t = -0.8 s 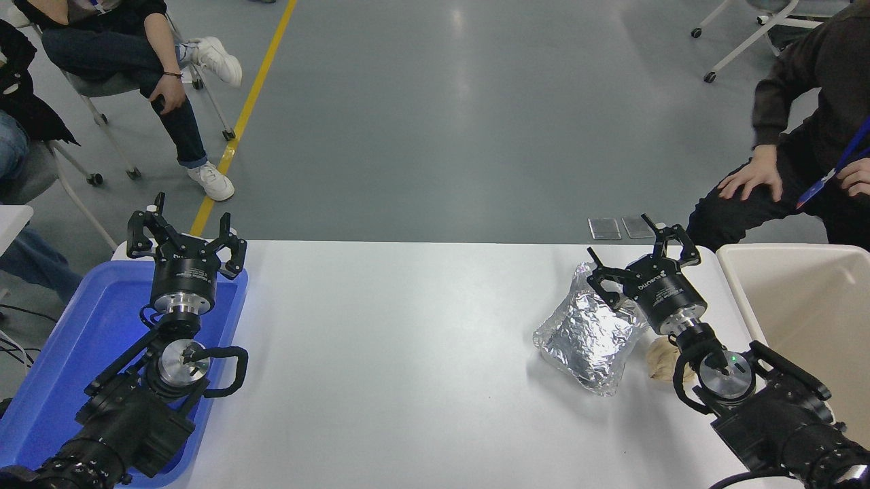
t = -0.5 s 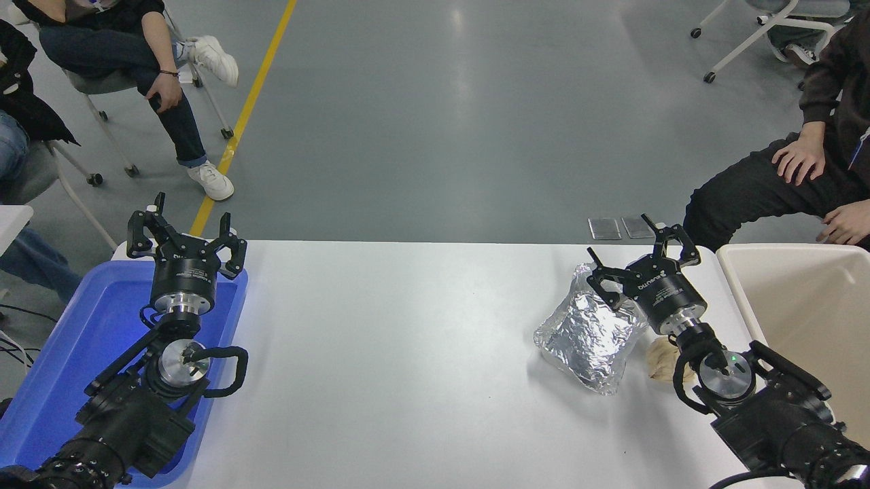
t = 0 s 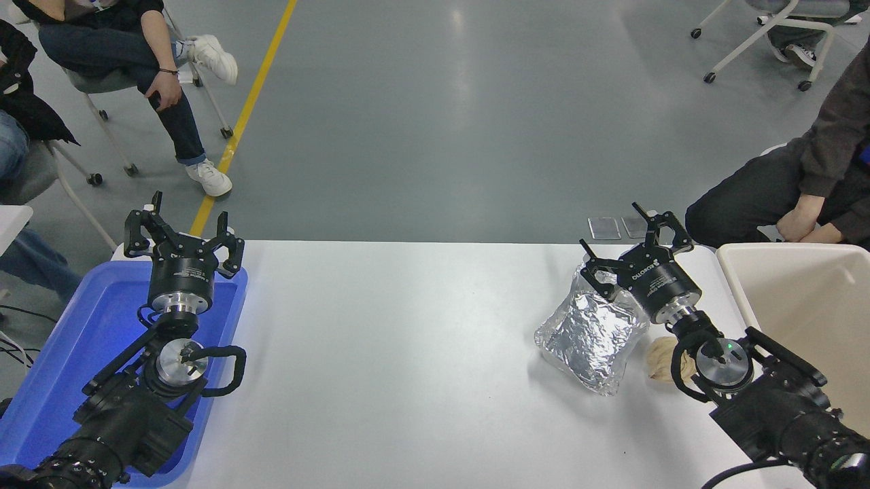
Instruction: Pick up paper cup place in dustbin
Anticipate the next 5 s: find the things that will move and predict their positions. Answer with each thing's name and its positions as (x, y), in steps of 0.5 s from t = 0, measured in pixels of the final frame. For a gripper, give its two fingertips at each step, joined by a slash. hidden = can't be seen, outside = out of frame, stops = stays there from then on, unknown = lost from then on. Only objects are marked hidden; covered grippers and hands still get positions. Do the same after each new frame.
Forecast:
robot's right gripper: (626, 203)/(579, 238) (618, 143)/(597, 198) (612, 172)/(651, 207) (608, 265)/(670, 259) (642, 257)/(716, 247) (657, 262)/(735, 259) (790, 333)/outside (809, 402)/outside (809, 421)/outside (819, 421)/(819, 421) (814, 422)/(814, 422)

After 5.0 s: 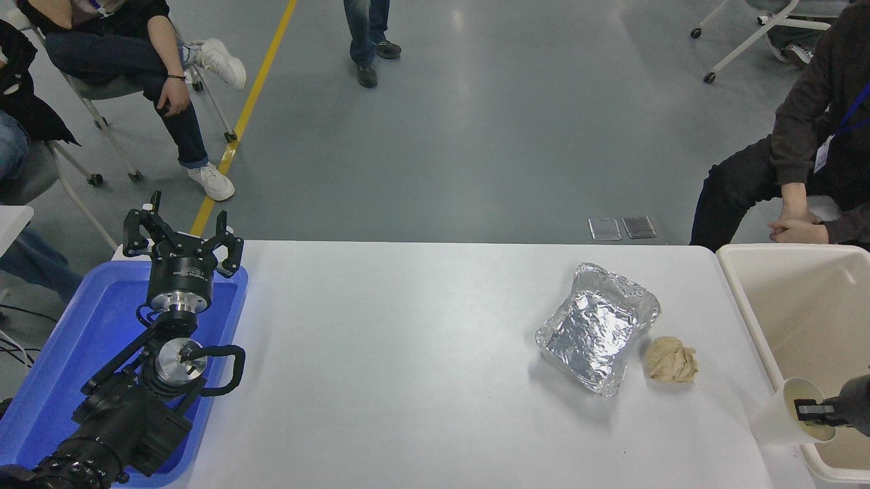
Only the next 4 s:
white paper cup: (794, 414) (806, 375) (845, 293) hidden hidden (862, 333) (831, 352) hidden hidden
robot's right gripper: (814, 422)/(814, 422) (827, 385)/(827, 385) outside outside outside outside (828, 353)/outside (804, 348)/outside (761, 326)/(825, 328)

